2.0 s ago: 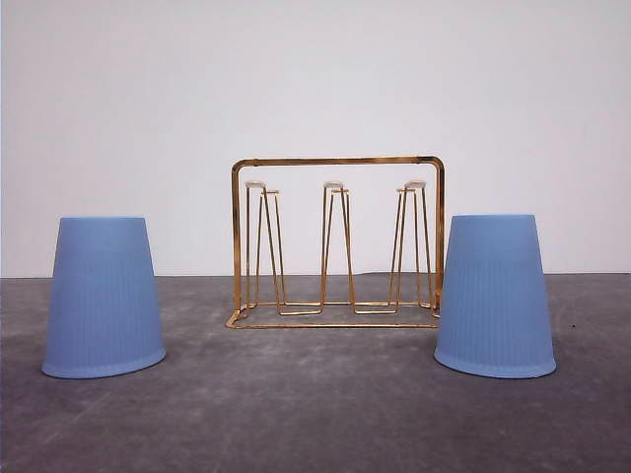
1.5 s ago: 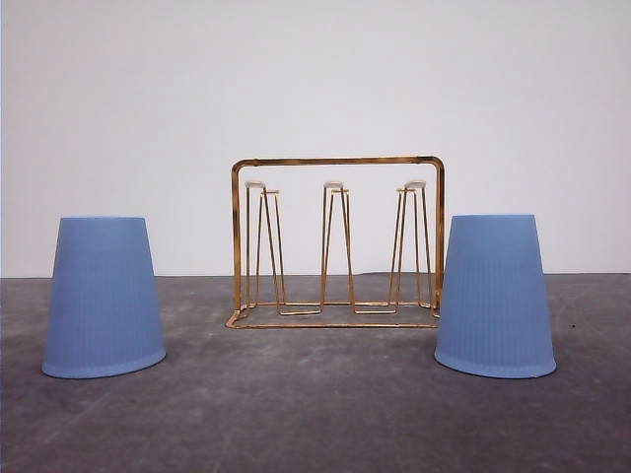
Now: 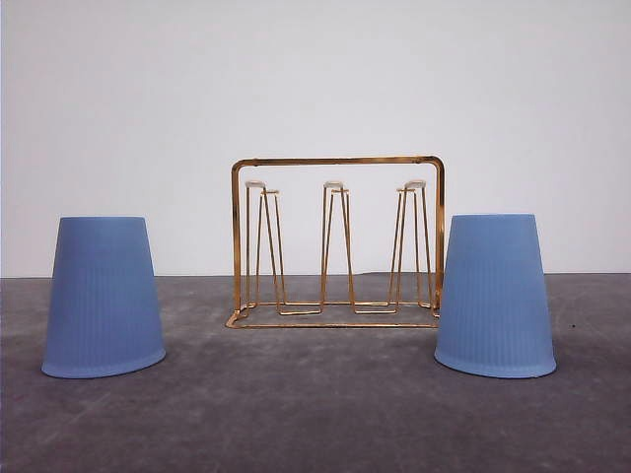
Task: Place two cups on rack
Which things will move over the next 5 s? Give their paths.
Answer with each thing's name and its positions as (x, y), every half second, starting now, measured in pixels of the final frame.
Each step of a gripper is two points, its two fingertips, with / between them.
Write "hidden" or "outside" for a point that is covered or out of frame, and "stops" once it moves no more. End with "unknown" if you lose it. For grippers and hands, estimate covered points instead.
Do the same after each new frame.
blue ribbed cup: (104, 300) (104, 300) (104, 300) (104, 300) (119, 278) (164, 214) (219, 102) (242, 201) (250, 232) stops
left gripper: outside outside outside (60, 203)/(144, 170) (94, 247)/(181, 226) (132, 198)/(208, 185) (185, 91)/(253, 69) (217, 186)/(275, 170) (211, 163)/(275, 142) (165, 72)/(235, 39) (57, 141)/(140, 118)
right gripper: outside outside outside (554, 138)/(629, 175) (554, 138)/(629, 175) (554, 138)/(629, 175) (554, 138)/(629, 175) (555, 139)/(629, 176) (527, 125)/(606, 165) (475, 160)/(554, 192) (446, 231)/(527, 243)

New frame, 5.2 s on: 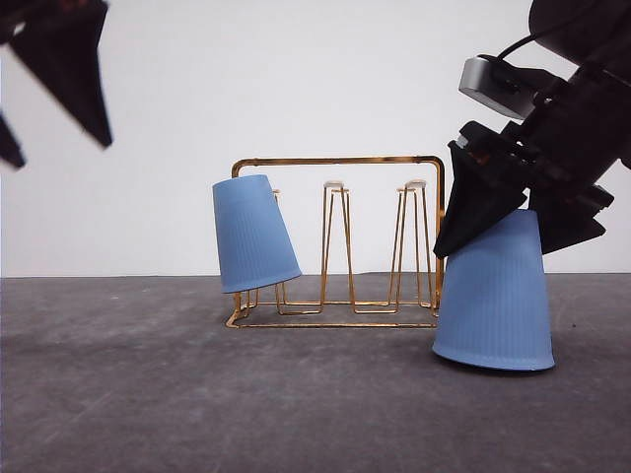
blue ribbed cup: (495, 292) (448, 85) (430, 164) (425, 224) (423, 234) stops
left gripper: (21, 165)/(108, 145) (22, 179)/(109, 160) (25, 177)/(113, 157) (34, 170)/(121, 149) (10, 166)/(77, 146) (0, 170)/(48, 150) (0, 175)/(31, 156) (0, 181)/(14, 161) (0, 182)/(10, 163) outside outside
right gripper: (437, 255)/(519, 260) (405, 54)/(473, 67) (389, 137)/(454, 138) (380, 183)/(446, 188) (495, 131)/(570, 142) outside outside outside outside outside outside

